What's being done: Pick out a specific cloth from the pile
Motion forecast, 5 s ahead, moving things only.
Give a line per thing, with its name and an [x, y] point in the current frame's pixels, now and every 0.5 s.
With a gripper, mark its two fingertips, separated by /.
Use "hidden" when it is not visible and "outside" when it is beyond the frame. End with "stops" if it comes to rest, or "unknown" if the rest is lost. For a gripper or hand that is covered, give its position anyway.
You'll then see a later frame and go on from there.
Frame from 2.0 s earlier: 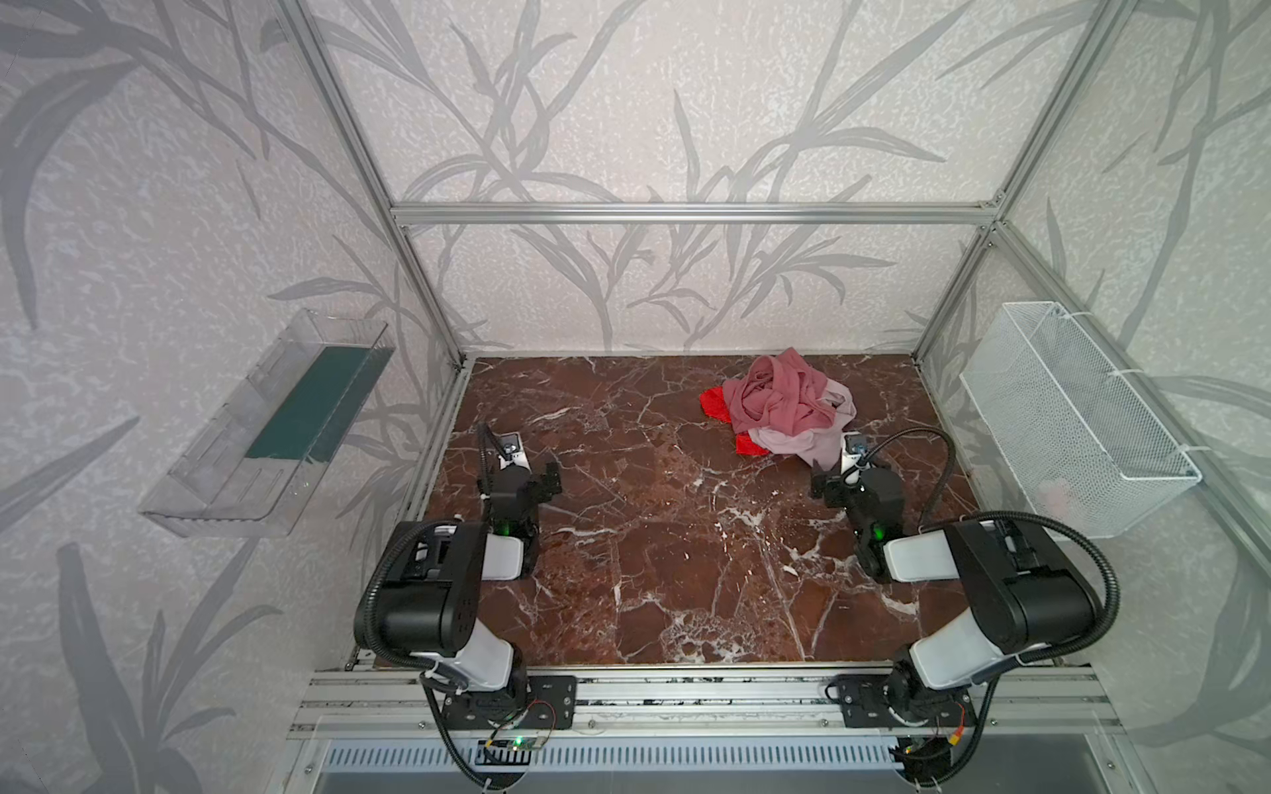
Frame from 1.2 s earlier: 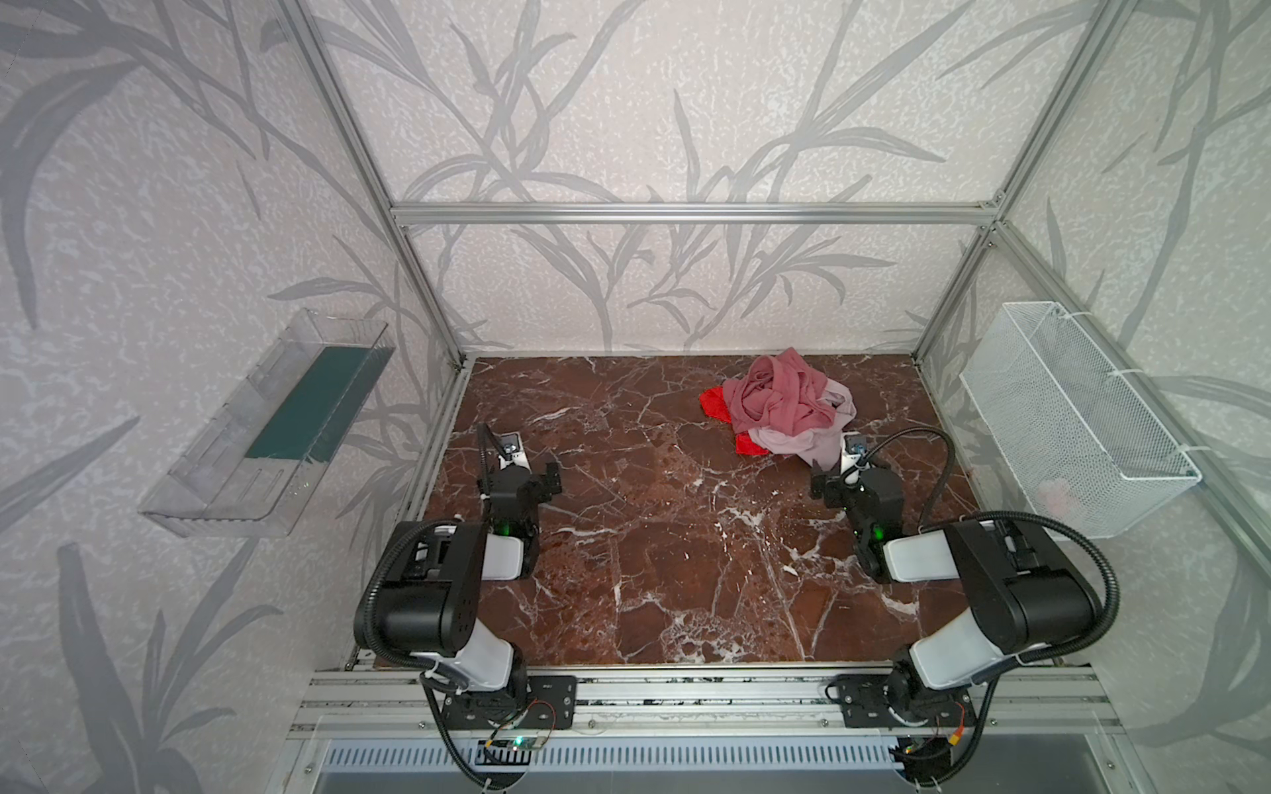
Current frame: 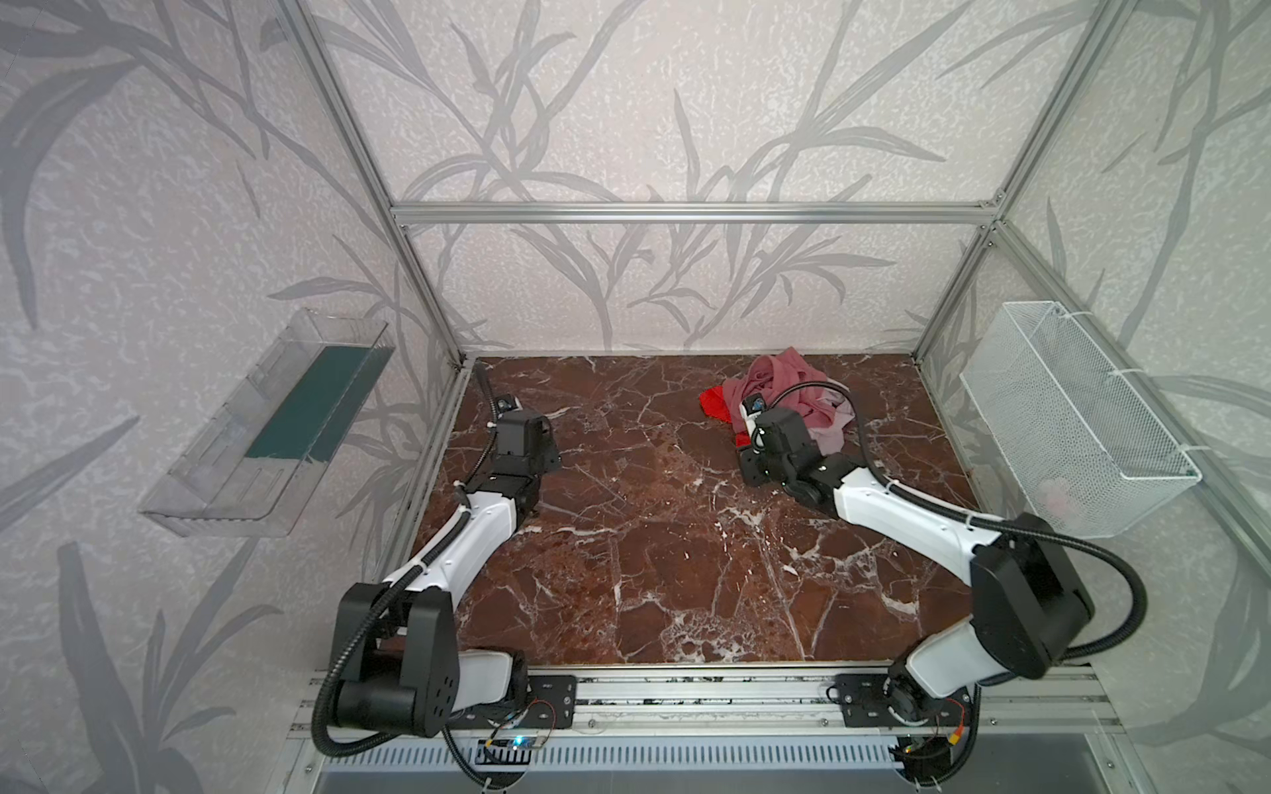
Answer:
dark pink cloth: [781, 393] [781, 393] [784, 391] [784, 391] [784, 391] [788, 391] [795, 392] [804, 394] [819, 399] [834, 407] [834, 407]
pale pink cloth: [808, 427] [808, 427] [808, 427] [808, 427] [808, 427] [811, 427] [817, 428] [821, 432] [821, 439] stops
robot's left gripper: [523, 446]/[547, 438] [540, 457]/[563, 449] [541, 448]/[563, 440] [541, 445]/[563, 437] [540, 444]/[563, 436] [539, 444]/[562, 436] [540, 444]/[562, 436] [541, 440]/[563, 432] [541, 441]/[562, 432] [539, 436]/[561, 427] [545, 420]/[568, 413]
robot's right gripper: [737, 450]/[762, 442] [721, 455]/[737, 451] [730, 446]/[744, 443] [729, 445]/[742, 443] [733, 444]/[740, 442] [741, 446]/[741, 446] [762, 411]/[762, 411] [792, 388]/[792, 388] [799, 366]/[799, 366] [799, 333]/[799, 333] [796, 289]/[796, 289]

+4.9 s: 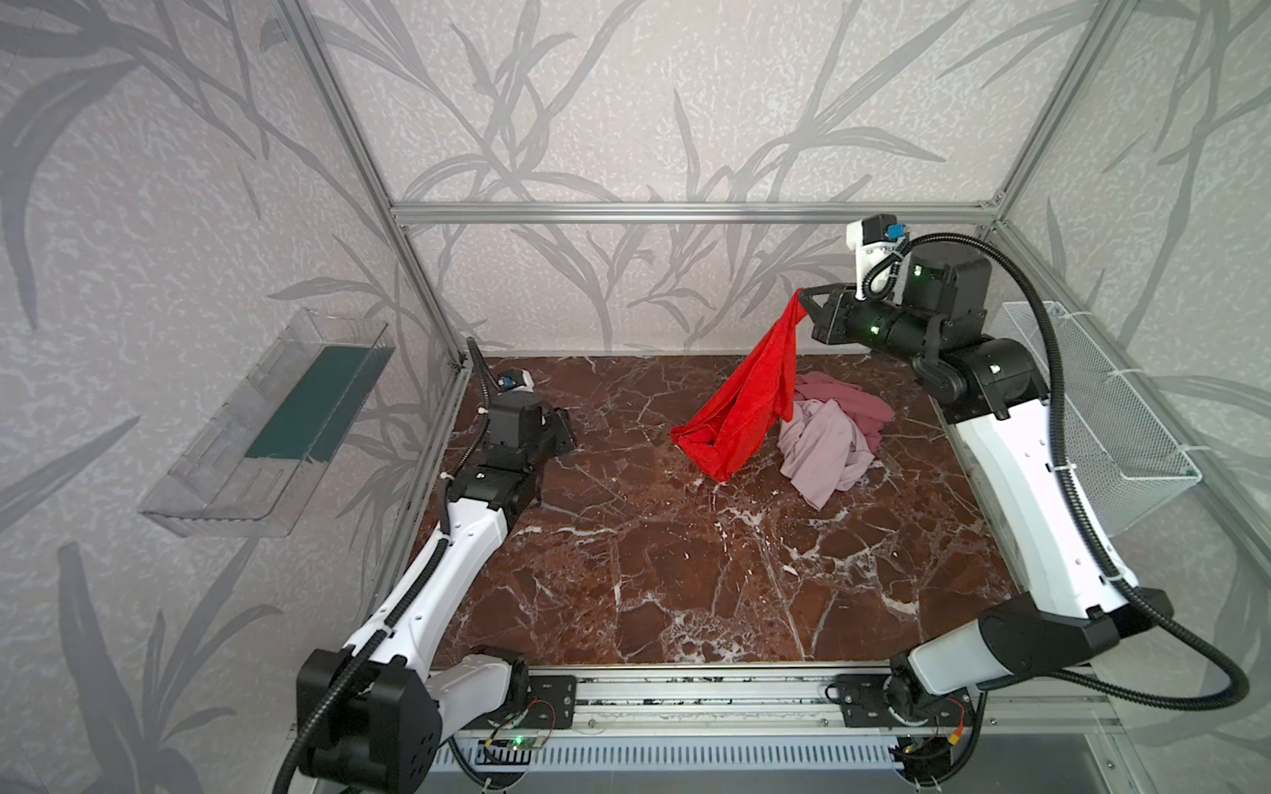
red cloth: [743, 405] [744, 432] [693, 454] [657, 468] [647, 480] [645, 495] [641, 496] [638, 496] [638, 496] [636, 495] [623, 467]
robot's left gripper: [546, 422]/[568, 414] [529, 417]/[555, 409] [511, 420]/[538, 412] [504, 429]/[531, 420] [501, 435]/[527, 426] [511, 435]/[536, 427] [617, 462]/[640, 462] [729, 483]/[752, 489] [740, 486]/[754, 491] [734, 480]/[734, 480] [650, 407]/[650, 407]
robot's right gripper: [798, 295]/[798, 295] [749, 267]/[749, 267] [660, 283]/[660, 283] [560, 315]/[560, 315] [522, 358]/[522, 358] [502, 404]/[522, 399] [669, 407]/[698, 399] [814, 462]/[848, 466] [822, 479]/[857, 482] [824, 483]/[858, 485] [808, 477]/[839, 478]

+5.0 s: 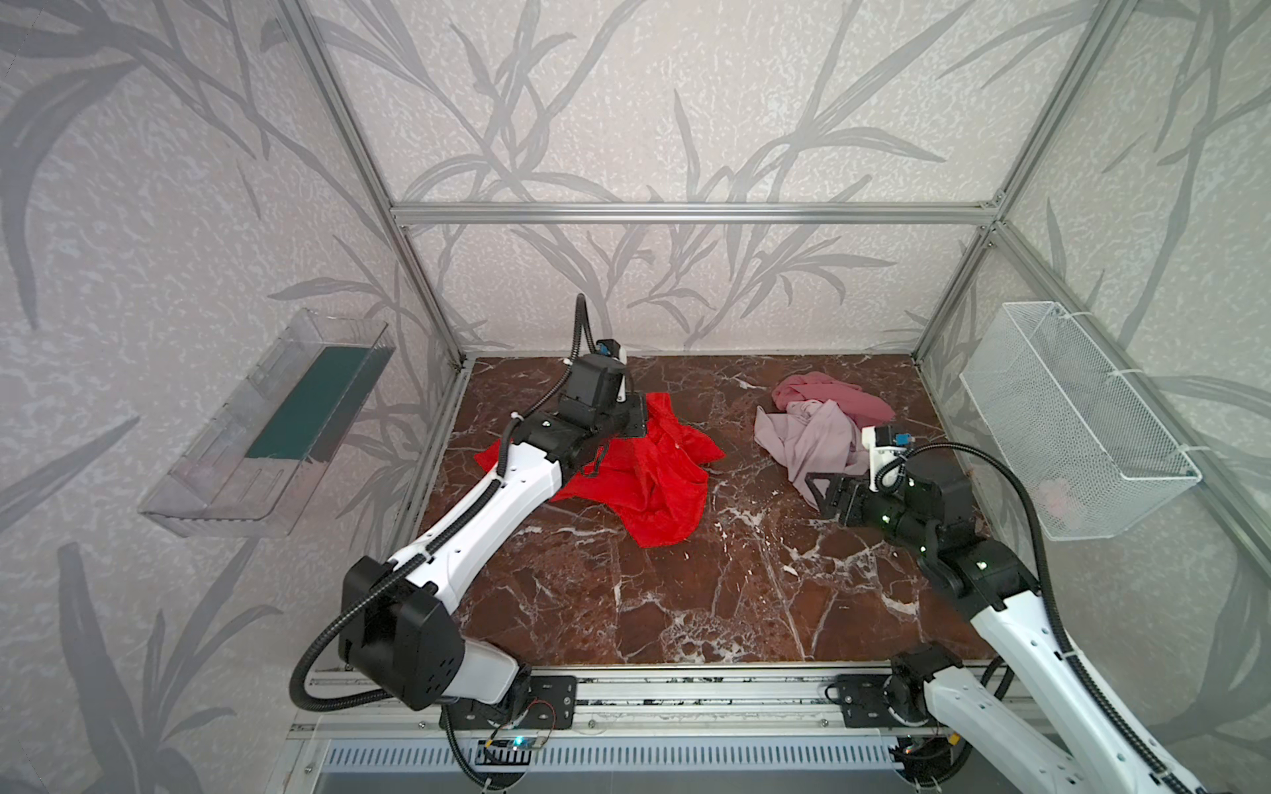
red cloth: [622, 464] [564, 464] [544, 480] [537, 479] [534, 478] [534, 478] [530, 474] [547, 476] [566, 482] stops
robot's left gripper: [642, 405]/[642, 405] [525, 393]/[525, 393] [499, 404]/[500, 403] [528, 435]/[569, 427] [566, 520]/[606, 517] [579, 536]/[613, 533] [602, 523]/[603, 523] [639, 488]/[639, 488] [618, 437]/[618, 437] [521, 472]/[521, 472] [516, 475]/[516, 475]
robot's right gripper: [807, 476]/[838, 478] [792, 463]/[820, 465] [785, 457]/[811, 459] [783, 458]/[808, 459] stops

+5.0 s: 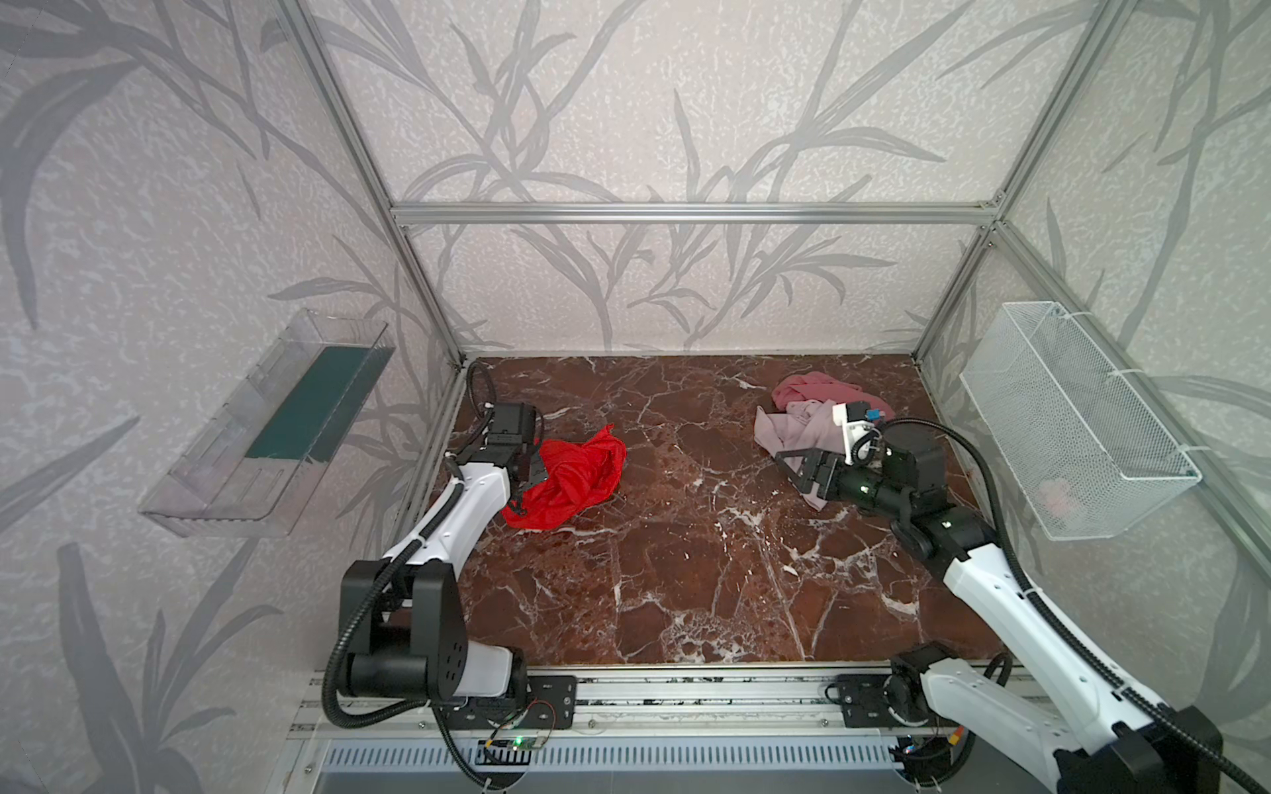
red cloth: [558, 478] [558, 478] [558, 478] [558, 477] [556, 473] [538, 448] [533, 439] stops
robot's left gripper: [516, 475]/[516, 475] [510, 485]/[531, 475] [536, 460]/[565, 451] [571, 498]/[602, 494] [574, 486]/[584, 483] [550, 446]/[555, 444] [546, 427]/[565, 418] [525, 452]/[565, 443] [495, 474]/[535, 464] stops
robot's right gripper: [777, 456]/[799, 459] [779, 457]/[802, 459] [781, 455]/[803, 457] [782, 455]/[804, 457] [780, 455]/[802, 458] [775, 442]/[797, 447] [787, 443]/[815, 446] [833, 450]/[871, 453] [844, 474]/[885, 477] [833, 471]/[878, 472] [818, 466]/[866, 462]

